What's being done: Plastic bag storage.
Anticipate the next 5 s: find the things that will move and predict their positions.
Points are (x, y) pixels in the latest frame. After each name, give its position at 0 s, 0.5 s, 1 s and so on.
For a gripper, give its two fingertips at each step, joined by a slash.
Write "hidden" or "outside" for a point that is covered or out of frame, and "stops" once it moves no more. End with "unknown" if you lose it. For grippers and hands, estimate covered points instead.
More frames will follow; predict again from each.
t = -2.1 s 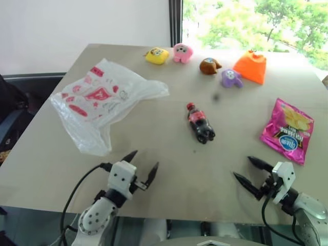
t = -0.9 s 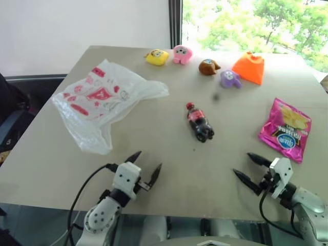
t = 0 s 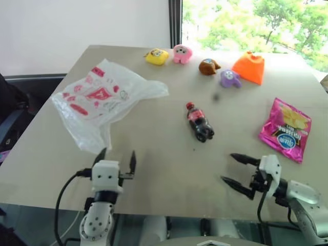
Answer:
white plastic bag with red print: (101, 100) (100, 99) (99, 99) (100, 98) (100, 97) (108, 91) (116, 85) (132, 85) (143, 91) (146, 93) (149, 99)
small cola bottle: (200, 124) (200, 124) (200, 124) (200, 124) (200, 124) (206, 115) (214, 105) (228, 100) (215, 121) (193, 126) (176, 117)
left gripper: (106, 148)/(134, 150) (82, 153)/(113, 148) (73, 145)/(104, 138) (85, 142)/(90, 140) (91, 138)/(95, 137) (115, 124)/(119, 123) (140, 108)/(143, 107) (171, 103)/(175, 103) (172, 119)/(176, 120) (168, 125)/(172, 125) (173, 139)/(177, 140)
right gripper: (220, 177)/(230, 154) (208, 177)/(214, 151) (206, 175)/(213, 149) (203, 163)/(213, 140) (195, 122)/(214, 106) (199, 116)/(214, 104) (207, 106)/(221, 99) (222, 106)/(236, 99) (211, 136)/(226, 122) (192, 143)/(204, 127) (174, 128)/(185, 115)

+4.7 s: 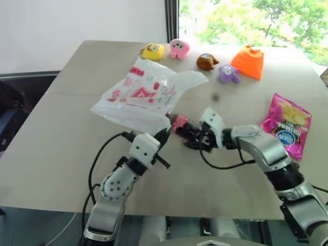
white plastic bag with red print: (146, 94) (151, 102) (184, 88) (198, 87) (207, 91) (212, 95) stops
small cola bottle: (184, 128) (171, 110) (210, 92) (211, 92) (205, 96) (203, 97) (203, 98) (203, 99) (203, 99) hidden (203, 98)
pink chip packet: (286, 126) (286, 126) (286, 126) (286, 126) (288, 127) (291, 127) (296, 124) (301, 121) (292, 82) (256, 63) (221, 119)
left gripper: (168, 128)/(172, 128) (176, 147)/(180, 148) (151, 130)/(154, 132) (151, 116)/(155, 117) (157, 104)/(162, 104) (161, 99)/(165, 99) (159, 102)/(163, 102) (157, 105)/(161, 105) (156, 103)/(160, 103) (156, 100)/(160, 100) (155, 97)/(160, 97)
right gripper: (183, 143)/(195, 128) (167, 117)/(179, 106) (204, 101)/(218, 92) (203, 101)/(220, 90) (206, 116)/(225, 101) (239, 135)/(261, 119) (263, 132)/(278, 121) (287, 129)/(296, 123) (289, 90)/(295, 87) (262, 67)/(266, 65) (232, 118)/(236, 116)

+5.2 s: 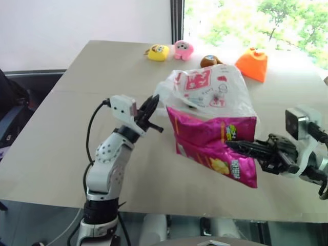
white plastic bag with red print: (210, 94) (208, 93) (205, 90) (202, 86) (203, 83) (200, 84) (202, 85) (203, 87) (203, 88) (204, 81) (194, 45)
small cola bottle: (203, 98) (204, 97) (200, 95) (194, 91) (188, 91) hidden hidden hidden hidden hidden hidden
pink chip packet: (215, 144) (203, 131) (215, 106) (225, 82) (209, 83) (195, 92) (189, 98) (191, 105) (193, 107) (192, 103) (188, 63)
left gripper: (155, 95)/(159, 95) (155, 98)/(159, 98) (158, 102)/(162, 101) (162, 103)/(166, 103) (166, 97)/(170, 97) (168, 96)/(172, 96) (169, 98)/(173, 98) (168, 100)/(172, 100) (167, 102)/(171, 102) (162, 91)/(166, 91) (130, 11)/(134, 11)
right gripper: (225, 143)/(230, 141) (216, 121)/(220, 118) (228, 94)/(232, 92) (237, 71)/(241, 70) (221, 70)/(225, 70) (193, 99)/(208, 89) (188, 117)/(207, 104) (209, 138)/(224, 119) (228, 124)/(243, 114) (254, 89)/(264, 86) (262, 18)/(269, 16)

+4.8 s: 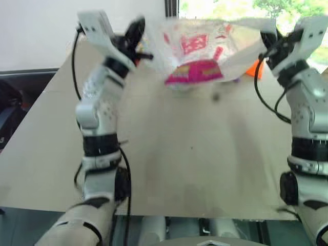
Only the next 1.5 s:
white plastic bag with red print: (199, 52) (186, 35) (191, 51) (197, 68)
small cola bottle: hidden (183, 66) (184, 78) (186, 91)
pink chip packet: (194, 73) (179, 49) (183, 58) (188, 68)
left gripper: (140, 18)/(145, 18) (115, 0)/(119, 0) (117, 67)/(128, 71) (118, 134)/(137, 143)
right gripper: (260, 31)/(269, 27) (263, 0)/(270, 0) (258, 64)/(266, 58) (252, 128)/(263, 117)

